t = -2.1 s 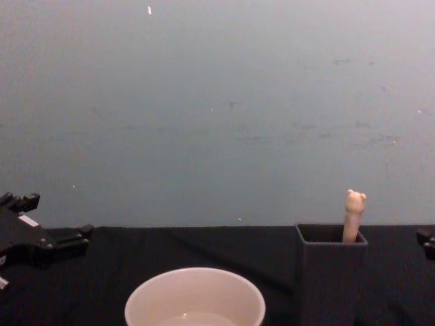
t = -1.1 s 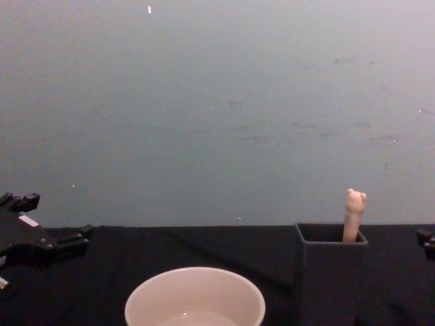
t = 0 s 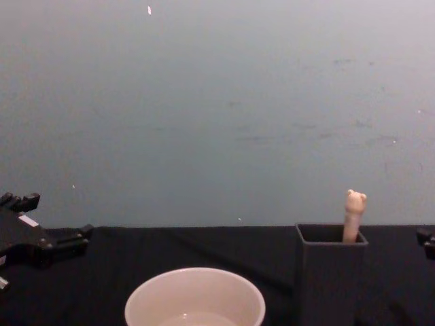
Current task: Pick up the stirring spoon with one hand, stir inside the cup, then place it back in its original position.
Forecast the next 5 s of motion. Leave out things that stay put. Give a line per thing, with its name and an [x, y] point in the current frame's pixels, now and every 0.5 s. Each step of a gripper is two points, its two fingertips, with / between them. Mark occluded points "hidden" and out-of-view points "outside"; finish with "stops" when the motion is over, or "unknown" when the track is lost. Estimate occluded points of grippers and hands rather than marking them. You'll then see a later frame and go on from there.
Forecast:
spoon with bear-shaped handle: [346, 259] [346, 259] [346, 259] [346, 259] [346, 259] [346, 259] [347, 246] [351, 185] [355, 124] [297, 130] [249, 156]
robot's right gripper: [425, 236]/outside [414, 232]/outside [369, 223]/[408, 205] [322, 218]/[363, 200] [319, 216]/[360, 198] [325, 212]/[352, 200] [337, 209]/[346, 205] [341, 148]/[350, 145] [354, 61]/[364, 60] [309, 58]/[318, 57] [226, 97]/[235, 93]

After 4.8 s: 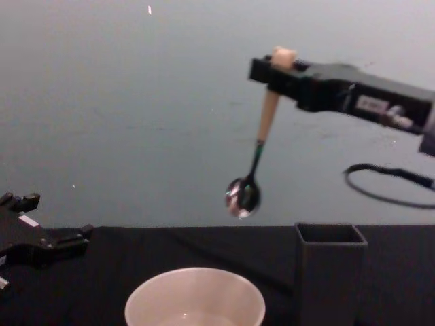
spoon with bear-shaped handle: [262, 133] [230, 191] [197, 249] [205, 255] [213, 260] [209, 277] [207, 280] [209, 270] [208, 263] [200, 266] [192, 269]
robot's right gripper: [256, 70]/[265, 67] [197, 144]/[206, 139] [180, 194]/[189, 186] [175, 210]/[183, 202] [190, 208]/[198, 200] [204, 220]/[211, 211] [160, 224]/[169, 214] [175, 207]/[184, 199] [196, 211]/[205, 203] [212, 212]/[220, 203] [177, 222]/[186, 213]

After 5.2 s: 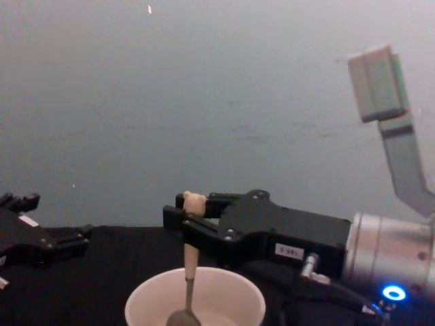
spoon with bear-shaped handle: [189, 270] [204, 272] [218, 273] [233, 275] [192, 287] [192, 264] [201, 258] [216, 261] [206, 286] [182, 277] [192, 264]
robot's right gripper: [171, 215]/[180, 206] [188, 204]/[197, 197] [203, 203]/[212, 196] [216, 218]/[224, 209] [173, 229]/[182, 219] [169, 208]/[179, 200] [185, 207]/[194, 199] [202, 206]/[211, 198] [193, 231]/[202, 221] [155, 225]/[164, 216] [175, 212]/[184, 204]

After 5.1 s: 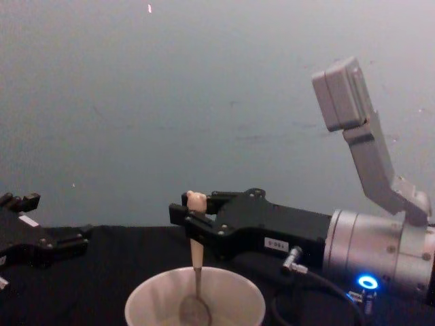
spoon with bear-shaped handle: [196, 261] [200, 259] [230, 184] [288, 123] [340, 132] [342, 172] [333, 215] [332, 244] [332, 257] [332, 260] [334, 261]
robot's right gripper: [177, 212]/[186, 204] [181, 208]/[190, 200] [210, 124]/[220, 118] [282, 49]/[291, 44] [335, 71]/[345, 68] [336, 110]/[345, 106] [322, 158]/[331, 154] [325, 191]/[334, 188] [326, 203]/[336, 200] [326, 209]/[336, 206] [319, 208]/[339, 202]

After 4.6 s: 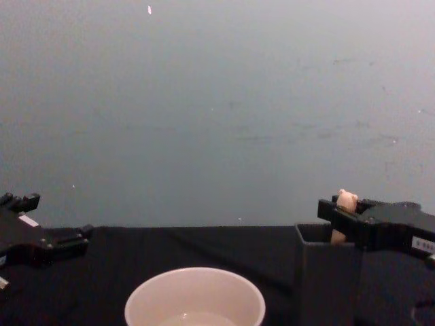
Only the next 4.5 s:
robot's right gripper: [326, 208]/[336, 205] [315, 209]/[341, 201] [307, 213]/[351, 198] [367, 113]/[418, 105] [383, 216]/[434, 200] [379, 232]/[429, 216] stops

